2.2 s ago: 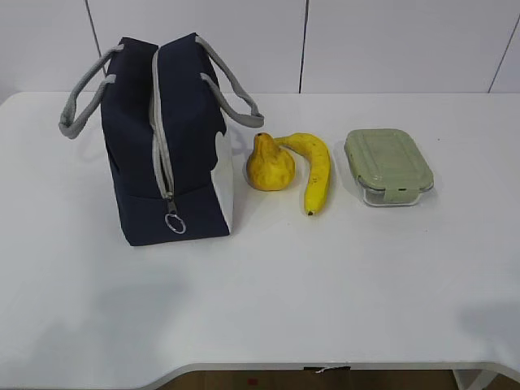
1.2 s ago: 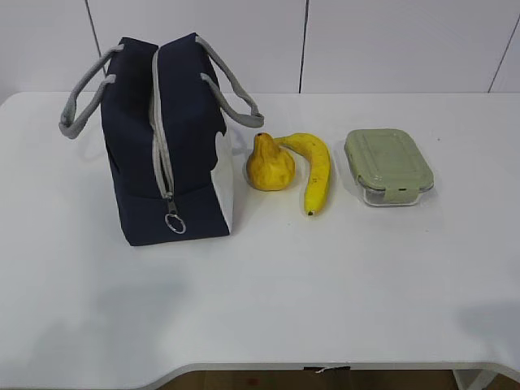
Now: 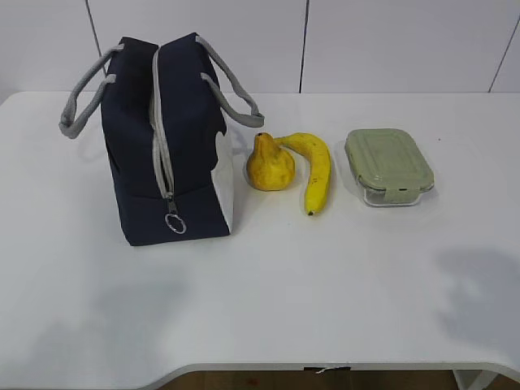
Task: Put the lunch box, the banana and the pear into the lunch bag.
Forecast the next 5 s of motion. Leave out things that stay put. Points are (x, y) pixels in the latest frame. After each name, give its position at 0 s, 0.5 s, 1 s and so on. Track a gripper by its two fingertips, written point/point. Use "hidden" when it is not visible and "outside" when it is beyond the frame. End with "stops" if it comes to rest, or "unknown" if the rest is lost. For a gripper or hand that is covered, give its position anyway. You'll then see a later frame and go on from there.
robot's right gripper: outside outside (485, 58)/outside (428, 75)/(474, 81) (421, 103)/(456, 114) (426, 125)/(452, 139) (414, 131)/(435, 144) (413, 146)/(435, 158) (403, 152)/(422, 167) (404, 151)/(419, 163) (404, 150)/(418, 162)

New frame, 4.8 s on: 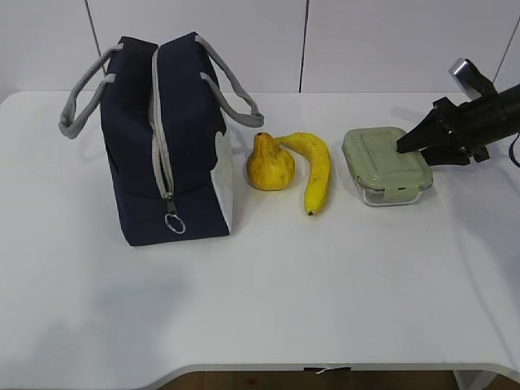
clear lunch box with green lid: (388, 166) (387, 166) (386, 165) (390, 154) (400, 120) (406, 86) (406, 70) (406, 53) stops
robot's left gripper: outside outside outside outside outside outside outside outside (73, 46)/(102, 28) (96, 72)/(124, 57) (108, 83)/(134, 67)
robot's right gripper: (404, 150)/(418, 162) (404, 150)/(418, 162) (404, 150)/(418, 162) (403, 146)/(417, 159) (416, 103)/(431, 118) (434, 42)/(450, 61) (426, 22)/(441, 43) stops

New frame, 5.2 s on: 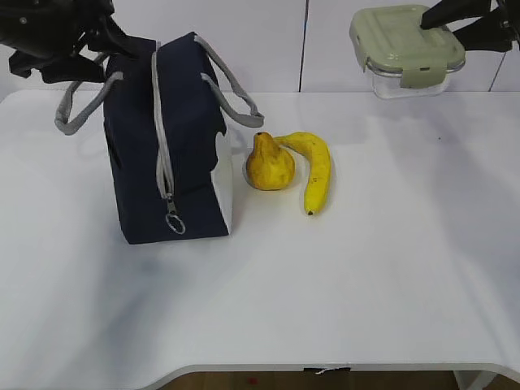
navy lunch bag with grey handles: (167, 141) (166, 141) (166, 140) (162, 138) (153, 136) (158, 140) (169, 145) (169, 141) (167, 132) (167, 127) (168, 127)
clear lunch box with green lid: (407, 50) (407, 51) (407, 51) (395, 52) (373, 54) (323, 49) (260, 49) (228, 69) (199, 97) hidden hidden
robot's left gripper: (109, 73)/(137, 54) (108, 75)/(140, 54) (117, 84)/(139, 70) (129, 82)/(130, 82) (119, 70)/(119, 70) (138, 69)/(138, 69) (154, 68)/(154, 68) (156, 51)/(156, 51) (161, 42)/(161, 42) (165, 33)/(165, 33) (170, 29)/(170, 29)
robot's right gripper: (425, 23)/(440, 44) (425, 23)/(440, 44) (425, 23)/(440, 44) (425, 23)/(440, 44) (390, 26)/(407, 49) outside/(366, 20) (275, 8)/(300, 31) (254, 45)/(280, 64) (191, 74)/(219, 87) (175, 90)/(202, 102) (161, 83)/(188, 96)

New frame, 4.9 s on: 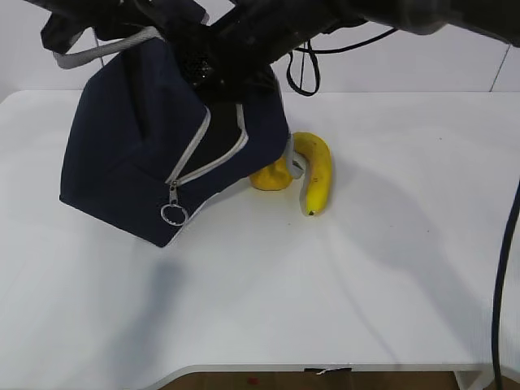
navy lunch bag with grey handles: (168, 128) (169, 126) (183, 142) (166, 143) (152, 143) (151, 143) (151, 143) (153, 141) stops
clear lunch box with green lid: hidden hidden (197, 175) (180, 173) (166, 171) (165, 171) (165, 171) (167, 171) stops
yellow banana: (314, 166) (314, 166) (314, 166) (314, 166) (314, 166) (314, 166) (314, 166) (314, 166) (316, 167) (324, 157) (343, 94)
robot's left gripper: (169, 30)/(169, 30) (170, 29)/(170, 29) (147, 39)/(147, 38) (108, 53)/(108, 53) (93, 60)/(93, 60) (92, 61)/(92, 61) (95, 58)/(95, 58) (98, 57)/(98, 57) stops
robot's right gripper: (165, 84)/(192, 97) (156, 82)/(186, 94) (157, 79)/(191, 86) (246, 38)/(283, 36) (319, 91)/(354, 84) (313, 140)/(346, 134) (309, 159)/(342, 156) (304, 152)/(336, 150) (304, 167)/(335, 164) (314, 168)/(332, 166) (346, 106)/(366, 103)

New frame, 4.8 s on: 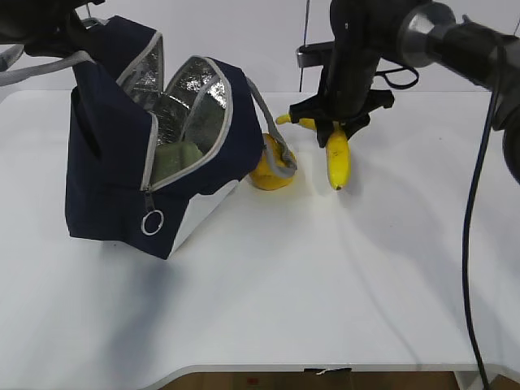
navy lunch bag with grey handles: (154, 141) (159, 141) (167, 143) (169, 143) (172, 143) (174, 143) (162, 142) (134, 148) (115, 155) stops
clear lunch box with green lid: (167, 171) (171, 172) (177, 173) (179, 173) (181, 173) (184, 173) (173, 173) hidden hidden hidden hidden
yellow banana: (330, 144) (356, 41) (300, 25) (237, 64) (223, 102) (210, 136) (197, 129) (155, 117) hidden hidden hidden
robot's left gripper: (98, 56)/(99, 56) (104, 54)/(104, 54) (121, 48)/(121, 48) (122, 47)/(123, 47) (126, 44)/(126, 44) (127, 43)/(127, 43) (108, 52)/(108, 52) (69, 68)/(69, 68) (66, 98)/(66, 98) (74, 96)/(74, 96) (85, 93)/(85, 93)
robot's right gripper: (325, 146)/(343, 142) (354, 48)/(376, 47) (282, 12)/(302, 18) (230, 67)/(251, 69) (222, 111)/(241, 111) (200, 118)/(229, 117) (219, 79)/(252, 75) (295, 49)/(330, 45) (306, 101)/(337, 91) (280, 131)/(307, 123) (262, 141)/(284, 127)

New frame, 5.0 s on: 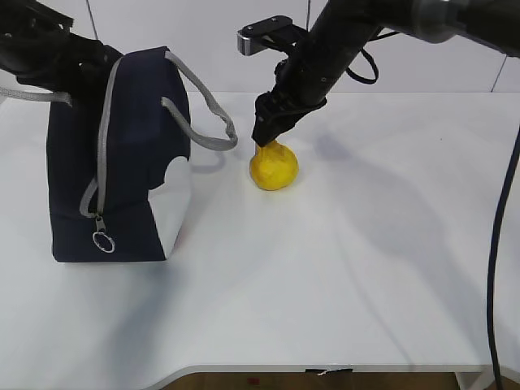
navy lunch bag with grey handles: (119, 154) (120, 154) (121, 154) (121, 154) (126, 152) (140, 146) (153, 141) (158, 141) (156, 141) (149, 142) (140, 144)
yellow pear: (272, 164) (272, 164) (272, 165) (273, 164) (279, 136) (260, 82) (225, 45) (185, 89) (173, 165) (164, 162) (149, 160)
robot's left gripper: (85, 93)/(85, 93) (86, 91)/(86, 91) (88, 91)/(88, 91) (89, 91)/(89, 91) (97, 90)/(97, 90) (120, 80)/(120, 80) (122, 59)/(122, 59) (126, 57)/(126, 57) (126, 57)/(126, 57) (111, 60)/(111, 60) (93, 69)/(93, 69)
robot's right gripper: (262, 141)/(284, 126) (259, 145)/(281, 130) (259, 154)/(278, 140) (261, 150)/(274, 142) (266, 132)/(278, 123) (267, 46)/(282, 37) outside (176, 48)/(191, 44) (174, 38)/(202, 27) (257, 15)/(294, 12) (222, 61)/(256, 67)

